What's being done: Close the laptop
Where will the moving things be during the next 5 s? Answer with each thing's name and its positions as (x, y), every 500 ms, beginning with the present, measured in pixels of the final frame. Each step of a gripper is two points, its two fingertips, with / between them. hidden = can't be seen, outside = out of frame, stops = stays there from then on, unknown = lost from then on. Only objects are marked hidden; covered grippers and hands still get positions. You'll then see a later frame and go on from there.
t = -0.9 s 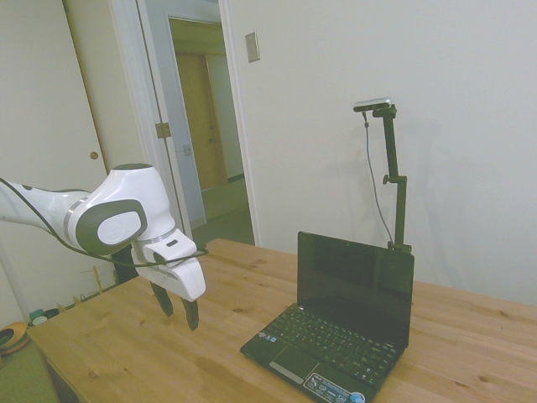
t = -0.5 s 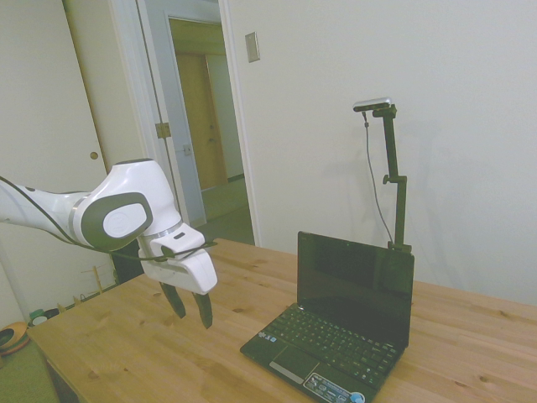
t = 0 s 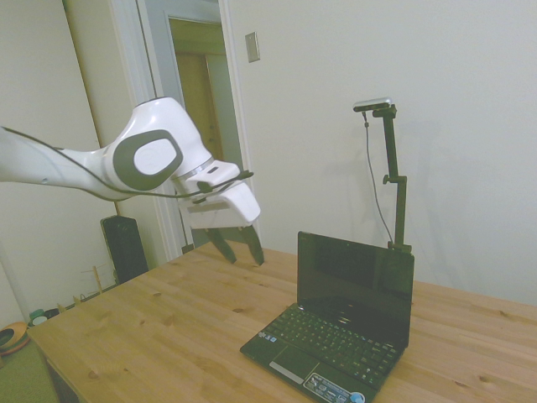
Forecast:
black laptop: (339, 319) (339, 319) (339, 319) (339, 319) (339, 319) (339, 319) (337, 320) (335, 321) (331, 328) (324, 347) (322, 351)
gripper: (259, 262)/(234, 261) (327, 223)/(300, 225) (369, 217)/(340, 216) (380, 237)/(352, 230) (376, 238)/(351, 232) (369, 241)/(357, 237) (355, 250)/(355, 250) (335, 265)/(335, 265) (305, 264)/(305, 264) (280, 285)/(280, 285) (267, 336)/(267, 336)

